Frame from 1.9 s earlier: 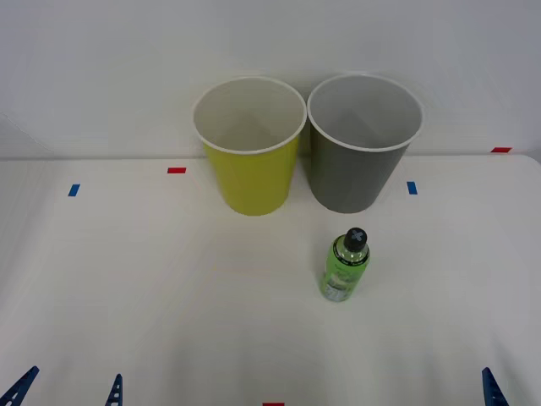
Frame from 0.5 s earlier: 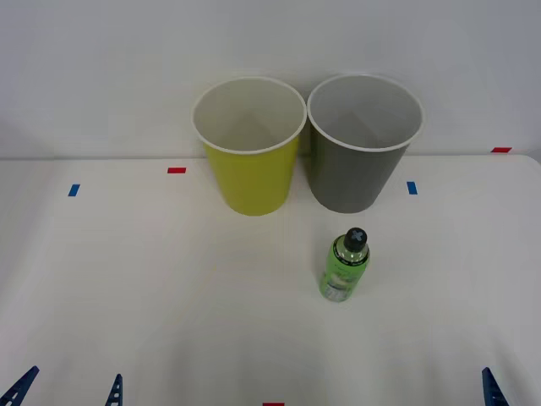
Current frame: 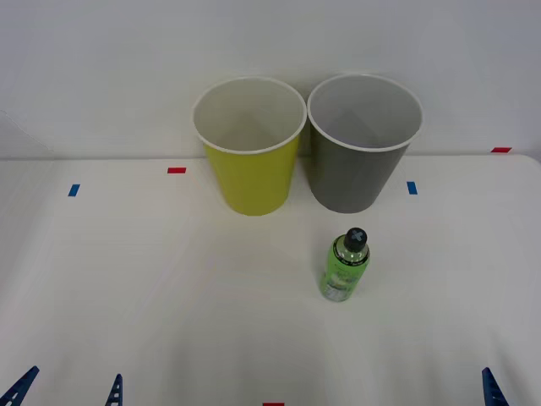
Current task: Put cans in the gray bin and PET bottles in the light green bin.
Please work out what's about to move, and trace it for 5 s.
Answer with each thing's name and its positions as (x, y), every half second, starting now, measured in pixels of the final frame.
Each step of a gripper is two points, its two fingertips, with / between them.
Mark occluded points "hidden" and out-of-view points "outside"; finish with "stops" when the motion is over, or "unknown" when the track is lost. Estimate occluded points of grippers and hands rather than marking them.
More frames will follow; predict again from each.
robot's right gripper: (491, 372)/outside (491, 372)/outside (491, 372)/outside (491, 372)/outside (491, 372)/outside (491, 372)/outside (491, 372)/outside (482, 376)/outside (465, 369)/(537, 362) (437, 360)/(510, 342) (375, 339)/(437, 316)

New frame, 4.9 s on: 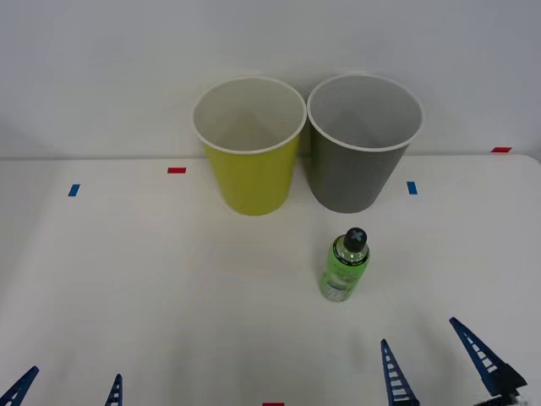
green-labeled PET bottle: (345, 267) (345, 267) (345, 267) (345, 267) (349, 265) (354, 265) (361, 264) (369, 241) (373, 200) (372, 168) (367, 140)
robot's right gripper: (391, 343)/(455, 323) (353, 324)/(413, 302) (336, 295)/(394, 276) (320, 269)/(376, 252) (317, 250)/(372, 234) (332, 246)/(360, 238) (348, 245)/(359, 242) (358, 219)/(370, 217) (366, 176)/(379, 173) (357, 145)/(371, 141) (355, 115)/(369, 113)

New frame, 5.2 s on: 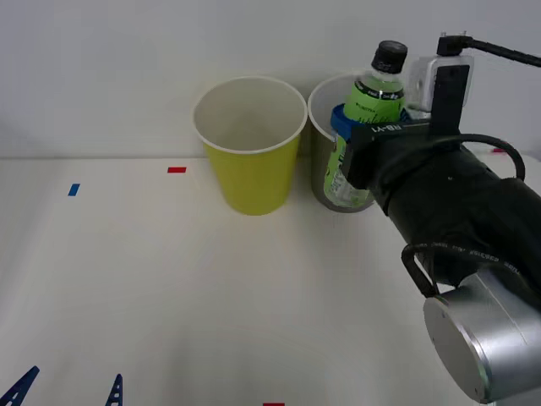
green-labeled PET bottle: (365, 129) (353, 101) (321, 66) (272, 36) (245, 30) (232, 32) (235, 32) (234, 137) (256, 164) (264, 156) (262, 148)
robot's right gripper: (349, 103)/(364, 102) (345, 81)/(360, 81) (304, 31)/(320, 31) outside outside outside outside outside outside (260, 3)/(336, 3) (325, 63)/(400, 50)

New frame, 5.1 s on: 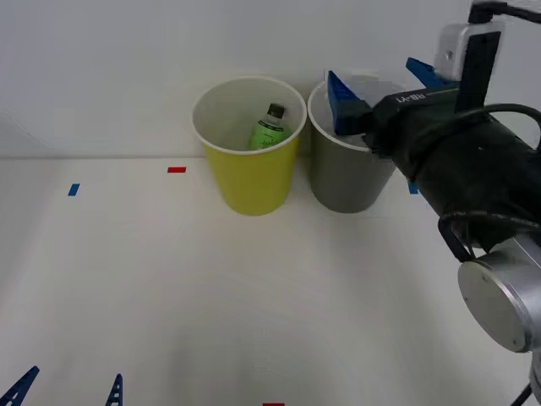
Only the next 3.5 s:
robot's right gripper: (333, 72)/(406, 59) (378, 150)/(448, 137) (389, 192)/(458, 178) (405, 239)/(472, 221) (442, 313)/(517, 303) (460, 353)/(535, 349) (458, 369)/(531, 365) (457, 369)/(530, 365)

